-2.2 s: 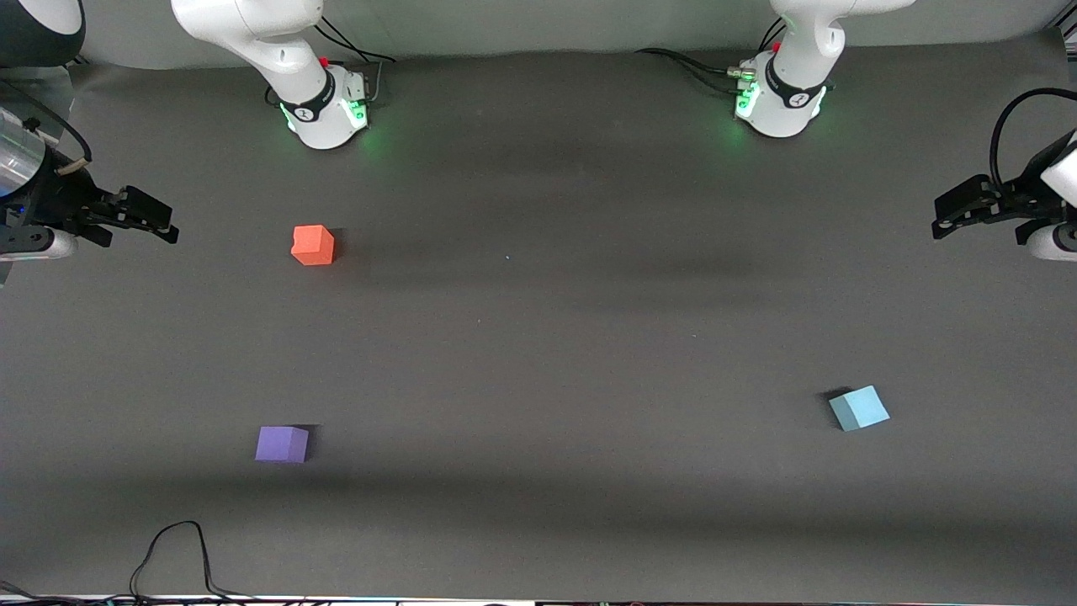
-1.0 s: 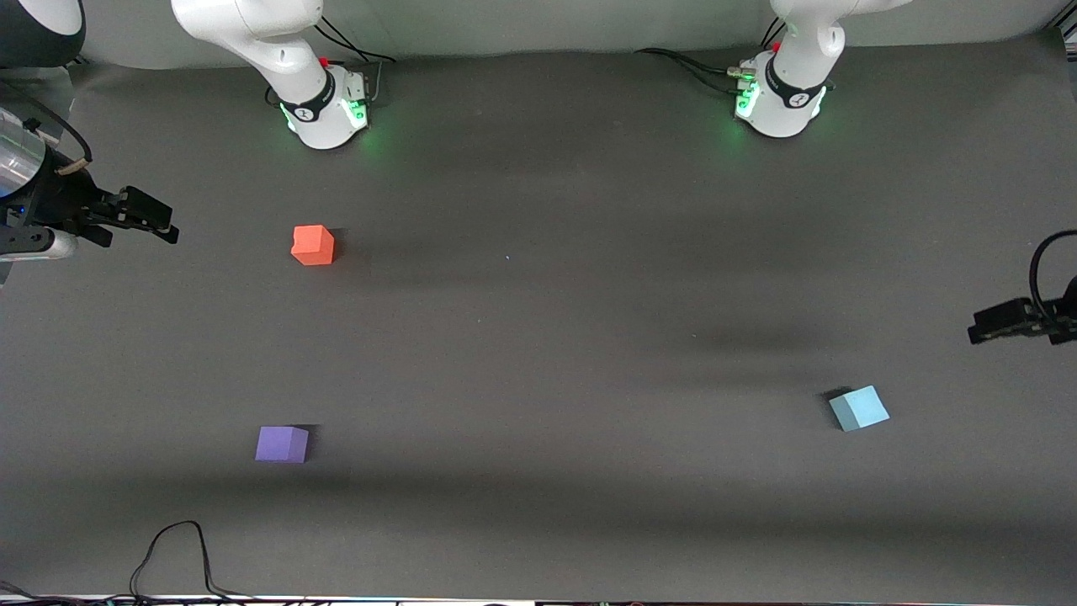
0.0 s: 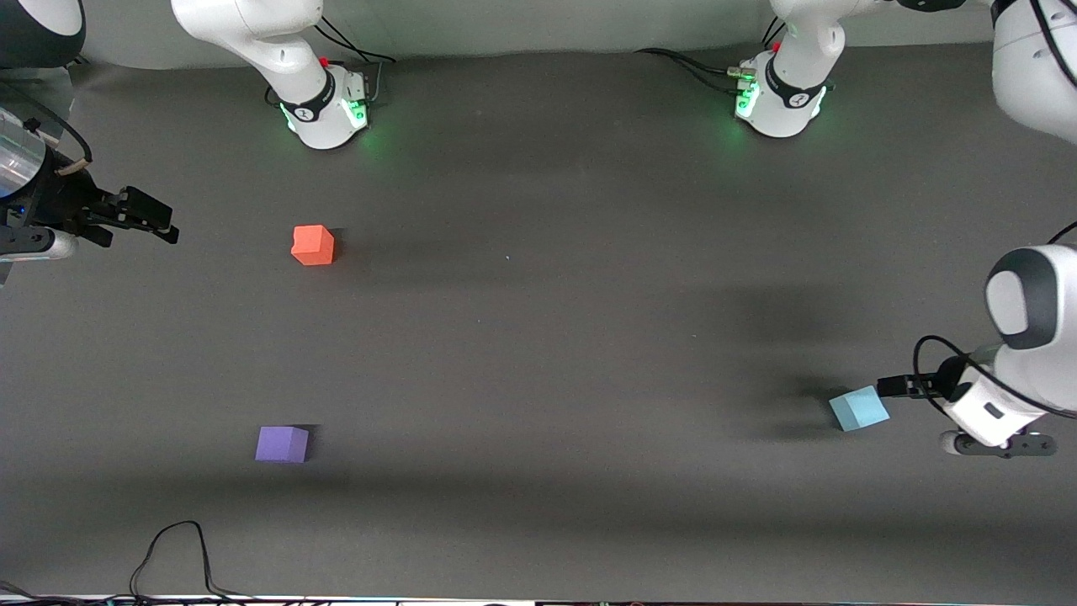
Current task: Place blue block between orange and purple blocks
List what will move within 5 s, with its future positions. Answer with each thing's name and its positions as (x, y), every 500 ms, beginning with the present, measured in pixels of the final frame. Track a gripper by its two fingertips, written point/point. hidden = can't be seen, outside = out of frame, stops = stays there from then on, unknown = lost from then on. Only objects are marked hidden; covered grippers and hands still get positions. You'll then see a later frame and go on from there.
light blue block: (858, 407) (858, 407) (858, 407) (857, 408) (873, 407) (914, 392) hidden hidden hidden (517, 320) hidden
robot's left gripper: (883, 390)/(938, 390) (852, 403)/(900, 402) (840, 408)/(887, 407) (847, 409)/(873, 408) (864, 415)/(890, 414) (889, 387)/(921, 388) (660, 334)/(691, 333) (515, 295)/(542, 295) (505, 318)/(528, 318) (493, 319)/(538, 320) (592, 342)/(651, 339)
robot's right gripper: (113, 241)/(174, 238) (113, 241)/(174, 238) (113, 241)/(174, 238) (113, 241)/(174, 238) (108, 241)/(169, 238) (111, 249)/(172, 247) (111, 245)/(171, 241) (147, 250)/(205, 243) (201, 254)/(259, 246) (245, 264)/(303, 255) (380, 261)/(436, 253)

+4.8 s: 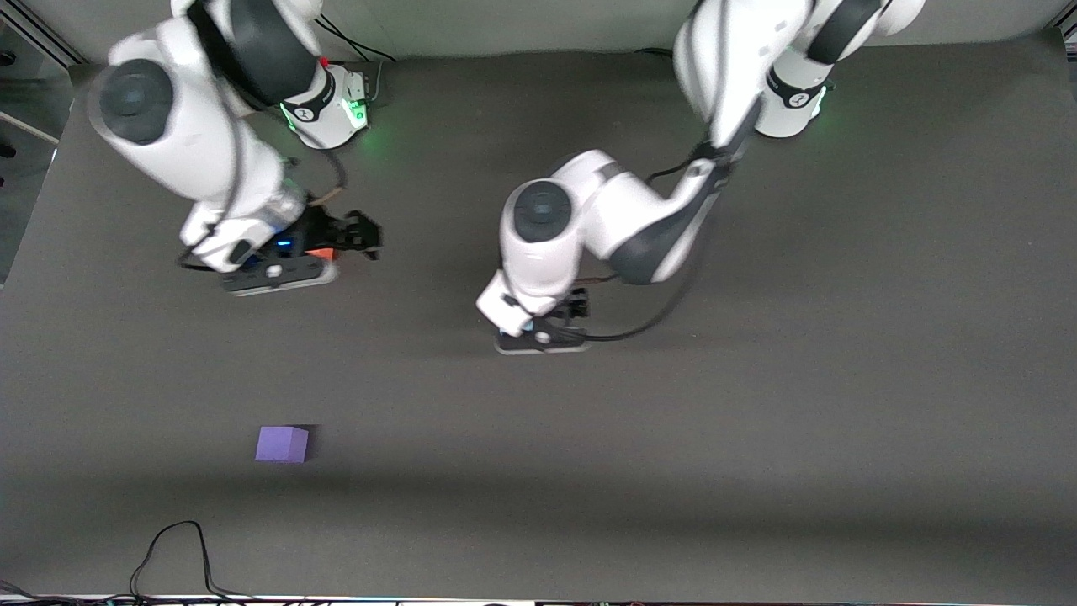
light blue block: hidden (517, 320) (517, 320) (517, 320) (513, 321) (458, 328) (343, 332) (304, 334) stops
robot's left gripper: (510, 323)/(562, 320) (732, 359)/(793, 357) (916, 337)/(987, 336) (939, 297)/(1016, 298) (930, 266)/(1007, 266) (943, 259)/(1021, 259) (938, 254)/(1016, 257) (935, 254)/(1013, 257) (931, 253)/(1008, 257) (926, 250)/(1001, 253) (921, 243)/(994, 247)
robot's right gripper: (312, 264)/(369, 255) (447, 274)/(499, 269) (487, 302)/(532, 302) (494, 313)/(537, 314) (502, 319)/(528, 320) (459, 319)/(488, 319) (303, 321)/(333, 319) (274, 325)/(300, 323) (286, 333)/(311, 332) (280, 332)/(316, 331) (259, 319)/(304, 315)

